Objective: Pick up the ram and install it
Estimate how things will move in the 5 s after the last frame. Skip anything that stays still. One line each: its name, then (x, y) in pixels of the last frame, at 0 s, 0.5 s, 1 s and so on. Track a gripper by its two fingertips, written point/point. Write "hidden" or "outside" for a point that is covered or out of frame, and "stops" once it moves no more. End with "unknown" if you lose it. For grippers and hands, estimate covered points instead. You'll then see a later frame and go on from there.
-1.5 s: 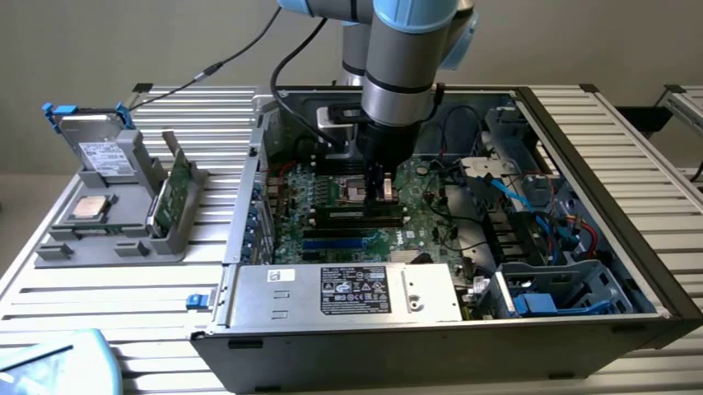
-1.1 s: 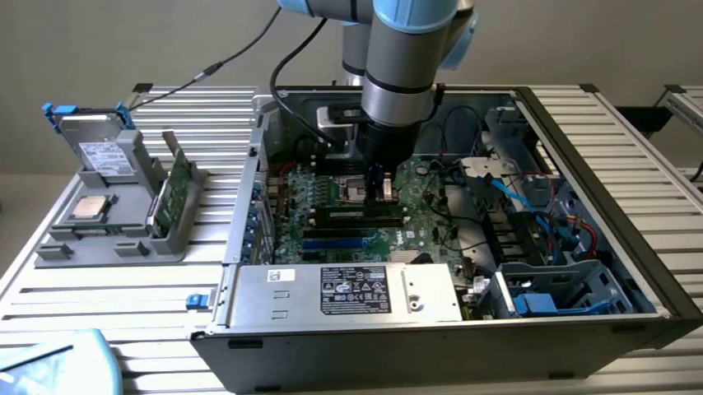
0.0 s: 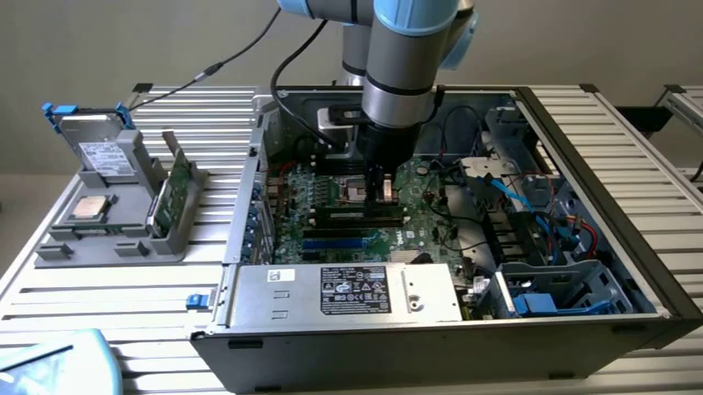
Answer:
gripper: (370, 212)/(371, 214) (370, 212)/(371, 214) (370, 213)/(371, 215) (370, 213)/(371, 215) (370, 214)/(371, 215) (370, 214)/(371, 216) (370, 214)/(371, 216) (369, 209)/(372, 221) (367, 202)/(370, 220) (365, 194)/(369, 211) (365, 195)/(368, 209)

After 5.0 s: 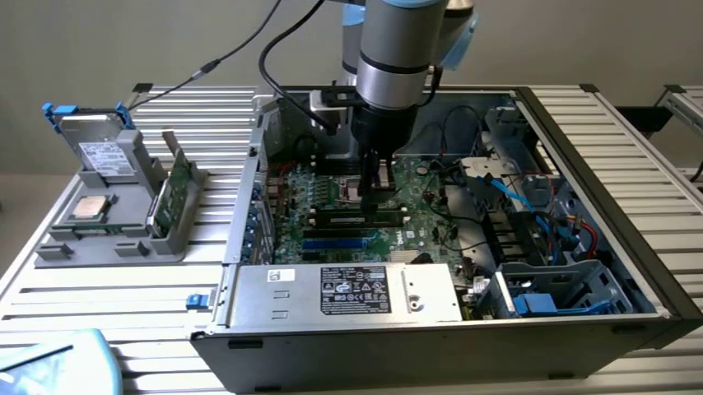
gripper: (365, 195)/(368, 209) (366, 201)/(367, 204) (366, 202)/(366, 202) (366, 202)/(366, 202) (368, 202)/(368, 202) (379, 202)/(379, 202) (382, 203)/(383, 203) (384, 205)/(384, 205) (384, 207)/(384, 208) stops

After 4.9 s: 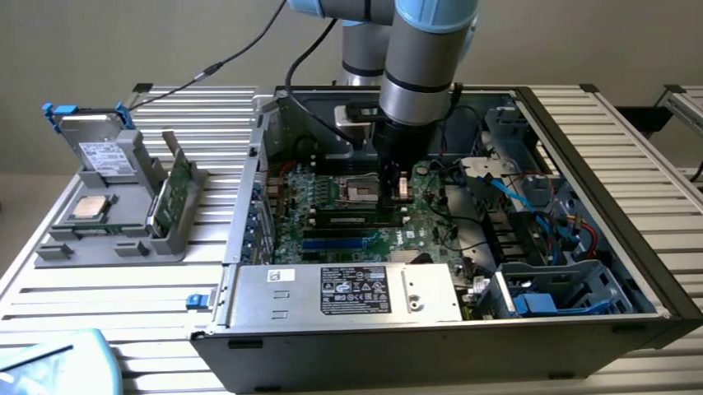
gripper: (384, 211)/(384, 211) (383, 212)/(384, 212) (383, 208)/(383, 208) (377, 208)/(377, 208) (369, 208)/(369, 208) (362, 208)/(362, 209) (361, 210)/(361, 210) (361, 212)/(361, 212) (360, 213)/(361, 213) (360, 213)/(360, 213) (361, 206)/(361, 206)

